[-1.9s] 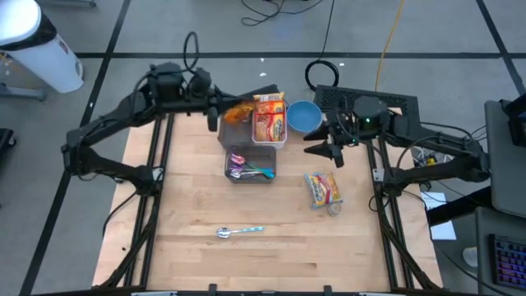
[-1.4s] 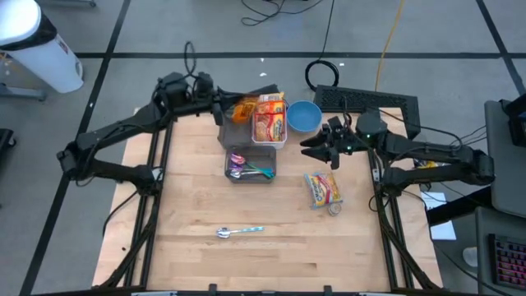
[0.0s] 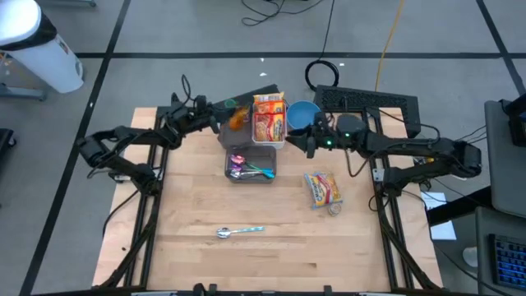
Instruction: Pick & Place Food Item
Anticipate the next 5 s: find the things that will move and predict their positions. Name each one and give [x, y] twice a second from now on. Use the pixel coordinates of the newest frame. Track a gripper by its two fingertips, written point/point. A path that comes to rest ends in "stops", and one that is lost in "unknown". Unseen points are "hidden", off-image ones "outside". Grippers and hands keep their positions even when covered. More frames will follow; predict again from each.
orange seasoning packet: [238, 118] [254, 118] [257, 124] [257, 126] [258, 126] [257, 127] [259, 129] [259, 131] [260, 134] stops
robot's left gripper: [237, 110]/[237, 110] [249, 110]/[249, 110] [253, 116]/[253, 116] [254, 117]/[254, 117] [254, 117]/[254, 117] [254, 116]/[254, 116] [254, 115]/[254, 115] [256, 111]/[255, 113] [252, 105]/[251, 111] [258, 112]/[258, 117] [259, 123]/[259, 129]
robot's right gripper: [285, 137]/[288, 133] [267, 124]/[271, 119] [267, 108]/[271, 102] [271, 101]/[271, 95] [267, 114]/[267, 107] [265, 121]/[266, 114] [265, 119]/[265, 118] [265, 119]/[265, 119] [266, 124]/[266, 124] stops

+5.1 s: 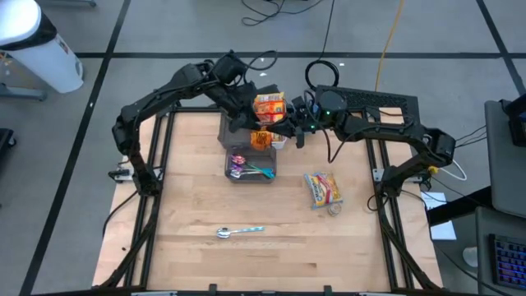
orange seasoning packet: [261, 137] [261, 137] [259, 133] [256, 128] [253, 125] [247, 123] [242, 122] [236, 121] [230, 122] stops
robot's left gripper: [258, 123]/[259, 130] [261, 120]/[261, 126] [261, 125]/[261, 126] [260, 122]/[260, 122] [250, 115]/[250, 115] [239, 103]/[239, 103] [237, 111]/[237, 111] [234, 115]/[234, 115] [228, 115]/[228, 115] stops
robot's right gripper: [266, 128]/[266, 128] [266, 128]/[266, 128] [266, 128]/[266, 128] [267, 128]/[267, 126] [273, 119]/[271, 114] [273, 119]/[273, 114] [273, 119]/[274, 114] [274, 123]/[275, 119] stops

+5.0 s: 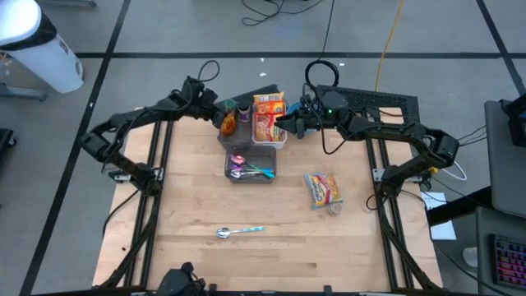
orange seasoning packet: [228, 123] [236, 123] [239, 122] [243, 121] stops
robot's left gripper: [227, 115]/[227, 115] [235, 115]/[235, 115] [239, 114]/[239, 114] [241, 114]/[241, 114] [244, 114]/[244, 114] [244, 113]/[244, 113] [245, 110]/[248, 112] [240, 95]/[244, 98] [230, 104]/[233, 109] [223, 129]/[226, 134] [241, 173]/[244, 181]
robot's right gripper: [274, 123]/[276, 119] [274, 123]/[276, 119] [274, 123]/[276, 119] [274, 123]/[276, 119] [274, 123]/[276, 119] [274, 123]/[275, 119] [274, 123]/[275, 119] [274, 125]/[275, 121] [272, 132]/[274, 128] [271, 156]/[271, 150] [272, 181]/[270, 173]

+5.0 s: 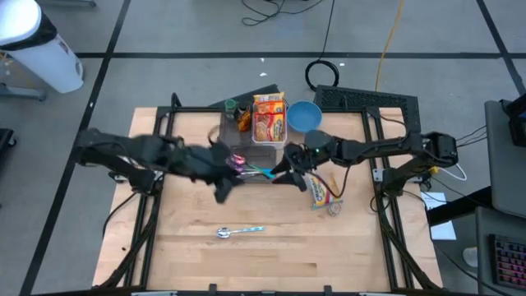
metal spoon with light blue handle: [238, 231] [238, 231] [238, 231] [238, 231] [238, 231] [238, 231] [238, 231] [239, 229] [242, 224] [251, 212] [260, 200]
robot's left gripper: [241, 173]/[244, 181] [239, 218]/[242, 226] [227, 225]/[230, 234] [233, 228]/[236, 237] [234, 226]/[237, 234] [237, 229]/[239, 237] [236, 231]/[239, 239] [235, 234]/[235, 235] [238, 228]/[239, 228] [244, 216]/[244, 216] [254, 209]/[254, 209]
robot's right gripper: [272, 181]/[270, 173] [278, 202]/[275, 194] [280, 195]/[278, 189] [280, 195]/[278, 189] [280, 195]/[278, 189] [280, 194]/[278, 188] [280, 194]/[278, 188] [280, 194]/[278, 188] [280, 194]/[278, 188] [284, 197]/[281, 189] [282, 195]/[279, 182]

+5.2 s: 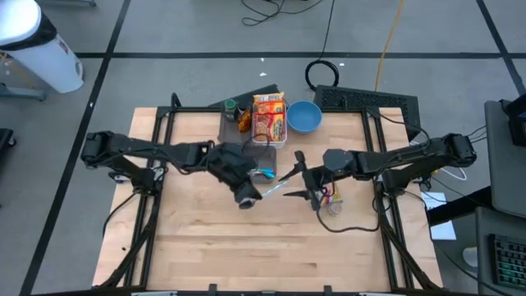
metal spoon with light blue handle: [264, 195] [263, 192] [263, 191] [263, 191] [264, 189] [263, 185] [265, 171] [272, 149] [274, 126] [269, 112] [267, 114]
robot's left gripper: [261, 199]/[261, 199] [262, 193]/[262, 193] [260, 194]/[260, 194] [260, 193]/[260, 193] [260, 193]/[260, 193] [263, 183]/[264, 185] [267, 163]/[269, 166] [250, 129]/[252, 132] [246, 126]/[249, 131] [262, 128]/[265, 134] [265, 121]/[268, 126]
robot's right gripper: [283, 195]/[279, 182] [281, 186]/[278, 173] [279, 184]/[277, 171] [279, 183]/[277, 176] [279, 182]/[279, 180] [279, 178]/[279, 177] [280, 178]/[279, 176] [295, 158]/[295, 157] [296, 129]/[297, 128] [289, 122]/[289, 122] [285, 132]/[284, 131]

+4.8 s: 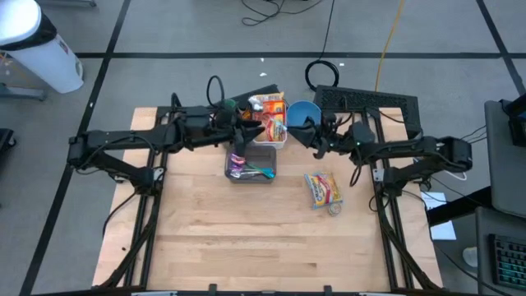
metal spoon with light blue handle: [268, 113] [265, 117] [265, 119] [265, 119] [265, 119] [266, 122] [269, 133] [269, 134] [269, 135] [269, 131] [269, 115]
robot's left gripper: [262, 123]/[265, 128] [269, 120]/[272, 125] [273, 119]/[275, 124] [273, 119]/[275, 123] [274, 121]/[274, 122] [274, 123]/[275, 124] [275, 134]/[275, 134] [274, 135]/[275, 135] [274, 136]/[275, 137] [274, 136]/[274, 138] [267, 147]/[267, 151]
robot's right gripper: [287, 128]/[287, 127] [284, 133]/[284, 132] [284, 134]/[284, 134] [284, 135]/[284, 134] [284, 135]/[284, 134] [283, 140]/[281, 137] [280, 149]/[275, 141] [277, 148]/[274, 142] [273, 150]/[272, 147] [272, 147]/[272, 146] [272, 133]/[272, 133]

